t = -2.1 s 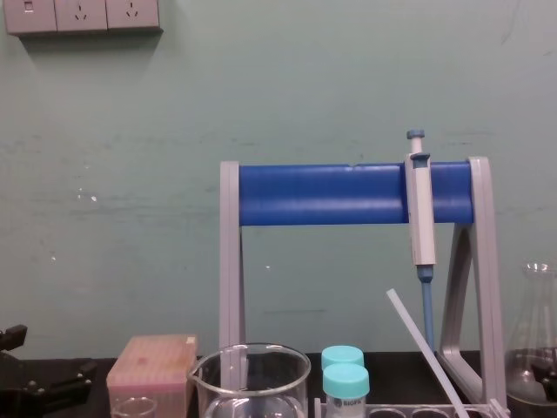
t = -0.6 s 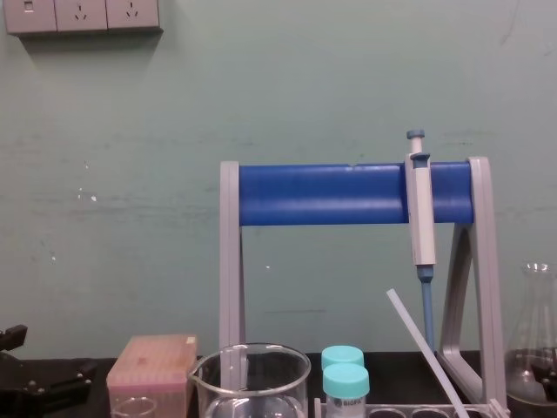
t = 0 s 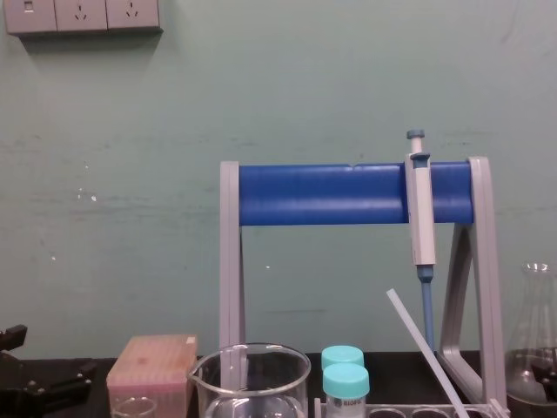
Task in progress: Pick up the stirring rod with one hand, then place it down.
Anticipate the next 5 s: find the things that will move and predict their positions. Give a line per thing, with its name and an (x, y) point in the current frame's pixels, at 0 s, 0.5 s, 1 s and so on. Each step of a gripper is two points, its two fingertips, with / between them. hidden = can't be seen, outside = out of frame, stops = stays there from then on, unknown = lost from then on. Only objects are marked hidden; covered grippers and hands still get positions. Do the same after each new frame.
white plastic stirring rod: (452, 396) (452, 396) (452, 396) (452, 396) (452, 396) (452, 396) (452, 396) (451, 396) (450, 327) (447, 211) (466, 267)
right black gripper: (536, 370)/(555, 339) (472, 341)/(504, 307) (408, 312)/(451, 276) (370, 324)/(416, 290) (378, 345)/(424, 318) (379, 343)/(421, 318) (390, 337)/(413, 322) (399, 333)/(409, 326) (409, 260)/(417, 253) (421, 138)/(431, 130) (440, 190)/(451, 183)

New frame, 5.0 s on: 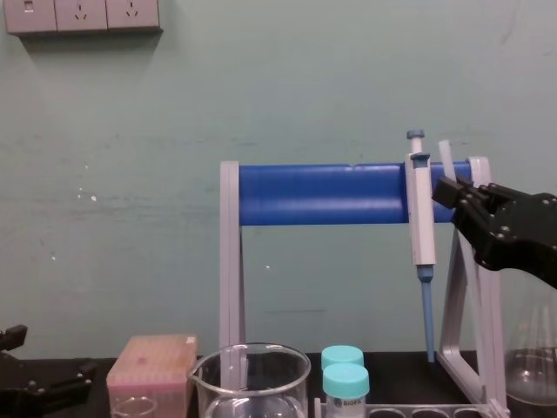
white plastic stirring rod: (466, 267) (462, 266) (462, 266) (461, 265) (461, 265) (461, 265) (461, 265) (461, 265) (461, 265) (462, 278) (459, 298)
right black gripper: (440, 190)/(451, 183) (436, 190)/(447, 183) (435, 189)/(447, 182) (434, 188)/(446, 181) (434, 188)/(446, 181) (434, 188)/(446, 181) (434, 188)/(446, 181) (434, 188)/(446, 181) (434, 188)/(446, 181) (434, 201)/(445, 195) (428, 222)/(439, 216)

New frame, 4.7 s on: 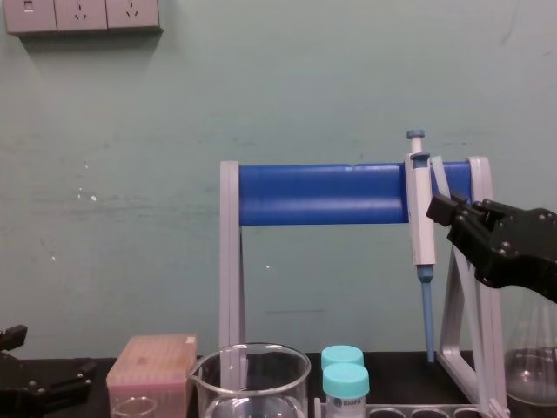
white plastic stirring rod: (462, 283) (456, 308) (449, 335) (445, 369) (445, 377) (449, 392) stops
right black gripper: (433, 206)/(445, 200) (425, 233)/(436, 226) (415, 261)/(425, 253) (403, 299)/(413, 292) (401, 309)/(410, 301) (394, 309)/(409, 296) (387, 307)/(416, 283) (394, 271)/(440, 240) (492, 274)/(537, 245) (523, 335)/(555, 305) (524, 347)/(555, 316)

